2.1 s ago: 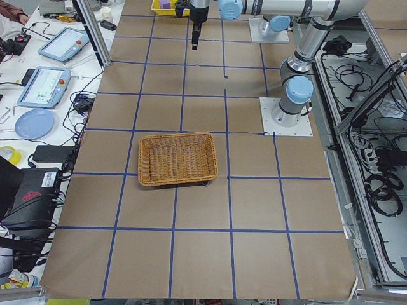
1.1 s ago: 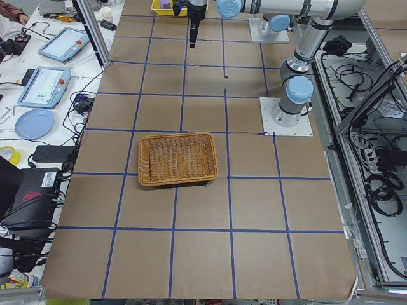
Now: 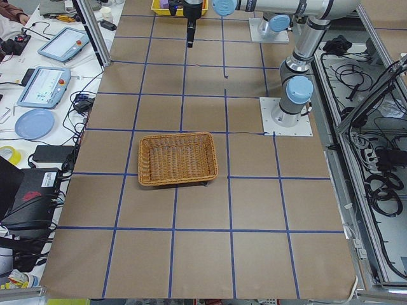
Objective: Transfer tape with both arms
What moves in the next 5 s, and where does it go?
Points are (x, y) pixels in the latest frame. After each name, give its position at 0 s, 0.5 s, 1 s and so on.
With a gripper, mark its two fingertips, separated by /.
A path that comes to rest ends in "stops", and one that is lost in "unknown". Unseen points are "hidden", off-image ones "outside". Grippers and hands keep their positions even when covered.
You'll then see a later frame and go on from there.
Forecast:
yellow tape roll: hidden hidden hidden hidden hidden hidden hidden hidden hidden (162, 50) (162, 60)
left gripper: outside outside outside outside outside outside outside outside outside (162, 56)/(162, 51) (162, 65)/(163, 61)

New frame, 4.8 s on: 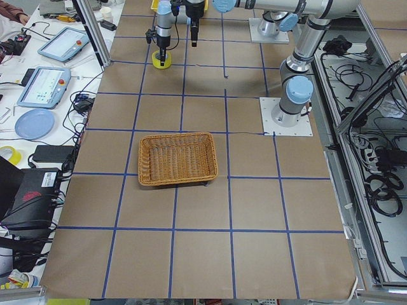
yellow tape roll: (162, 60) (162, 60) (162, 60) (162, 60) (161, 60) (160, 59) (159, 66) (158, 89) (160, 114) (178, 152) (179, 157)
right gripper: (194, 46)/(194, 42) (184, 47)/(184, 42) (171, 50)/(171, 45) (163, 58)/(164, 53) (155, 66)/(156, 61) (156, 66)/(157, 62) (156, 74)/(157, 71) (152, 98)/(154, 96) (150, 126)/(152, 123) (165, 166)/(168, 163) (163, 163)/(166, 159)

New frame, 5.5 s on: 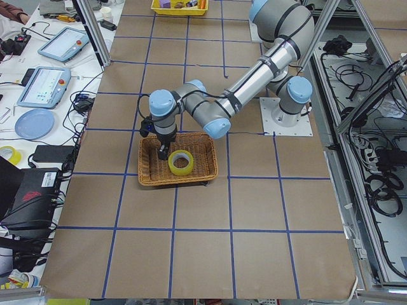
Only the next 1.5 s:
right gripper: (162, 159)/(165, 154) (165, 123)/(163, 117) (179, 73)/(177, 68) (184, 53)/(183, 48)

